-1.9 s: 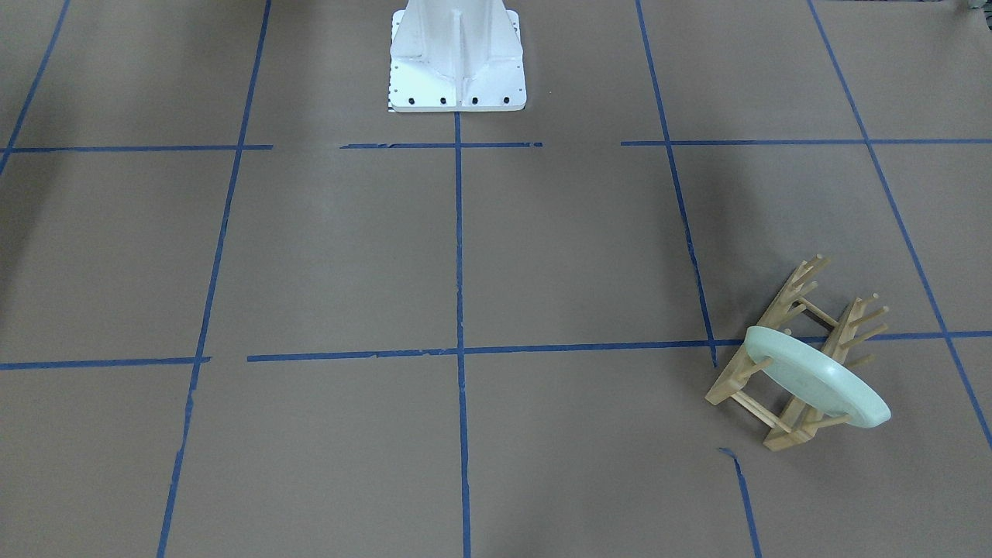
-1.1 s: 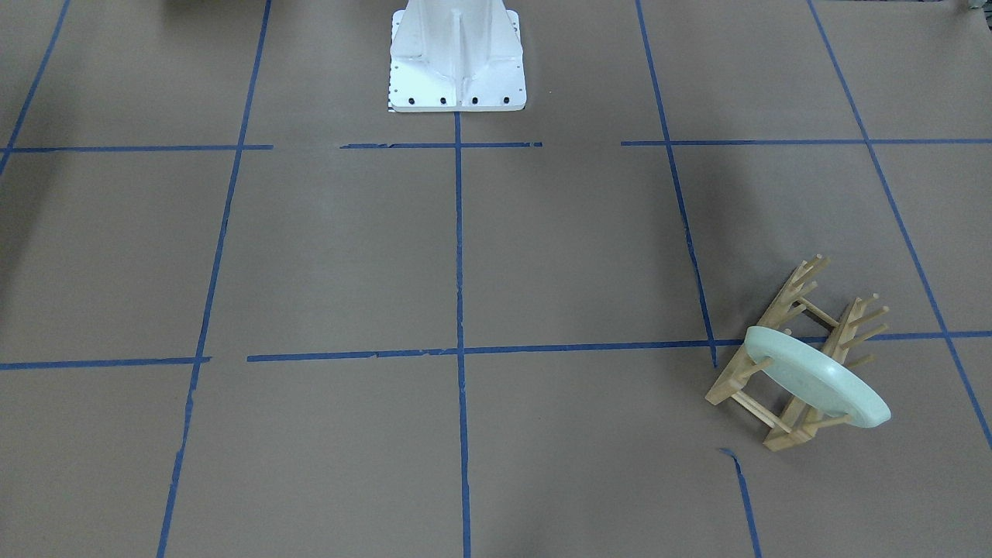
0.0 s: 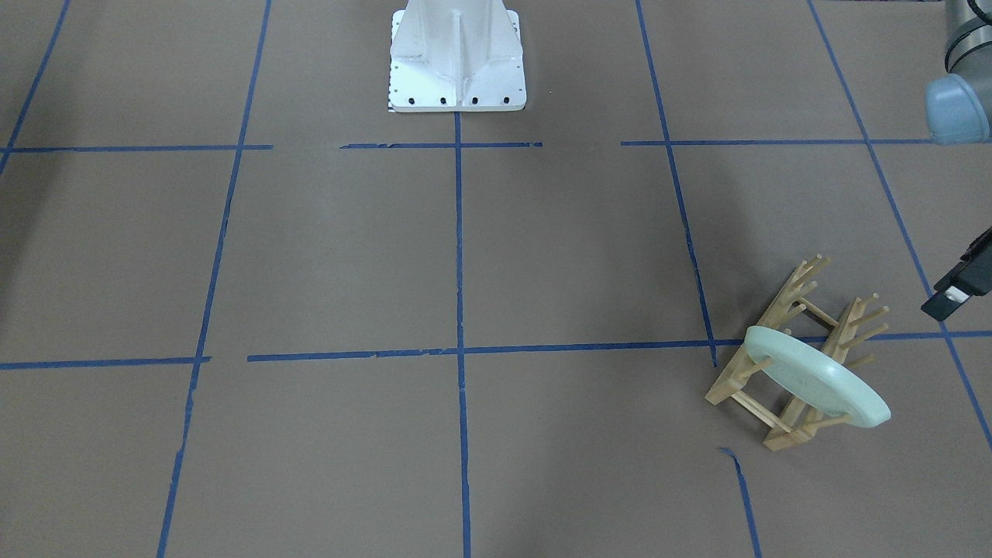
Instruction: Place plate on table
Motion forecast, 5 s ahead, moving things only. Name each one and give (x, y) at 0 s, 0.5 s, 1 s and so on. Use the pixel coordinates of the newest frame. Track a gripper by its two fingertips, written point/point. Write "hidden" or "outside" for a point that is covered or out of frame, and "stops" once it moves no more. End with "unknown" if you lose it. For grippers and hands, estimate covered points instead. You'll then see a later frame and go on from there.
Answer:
pale green plate: (815, 377) (815, 377) (815, 377) (817, 376) (822, 375) (812, 360) (800, 343) (788, 327) (703, 303) (621, 278) (605, 252)
robot's left gripper: (943, 295)/(932, 315) (839, 344)/(838, 377) (825, 357)/(819, 386) (835, 373)/(828, 392) (844, 384)/(843, 388) (854, 368)/(854, 371) (879, 317)/(879, 318) (747, 320)/(745, 322) (623, 304)/(620, 306) (595, 302)/(592, 305) (588, 284)/(585, 287)

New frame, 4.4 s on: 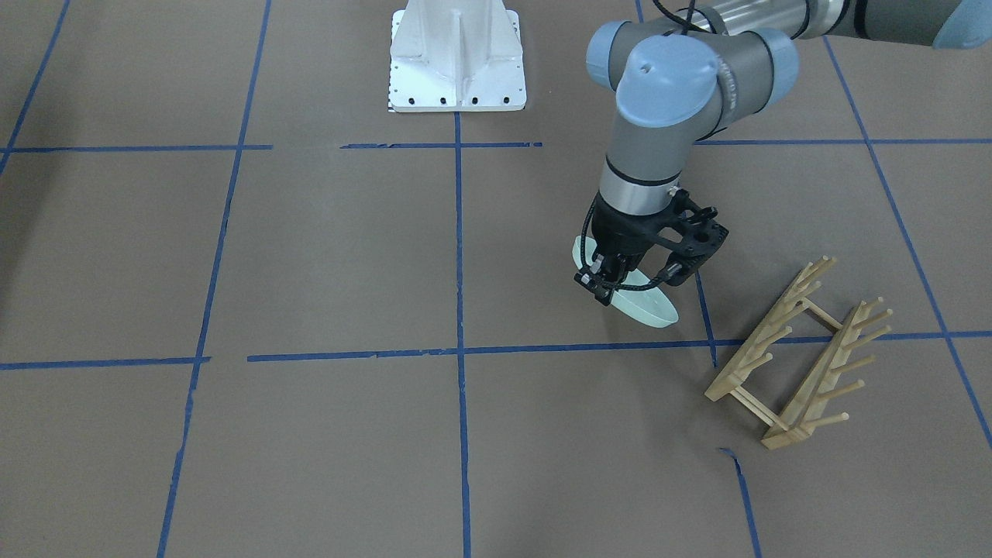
pale green plate: (625, 284) (608, 258) (592, 232) (587, 225) stops
robot's left gripper: (597, 299)/(594, 302) (592, 290)/(589, 294) (566, 260)/(564, 263) (574, 250)/(557, 270) (606, 247)/(559, 288) (790, 276)/(716, 293) outside outside outside outside outside

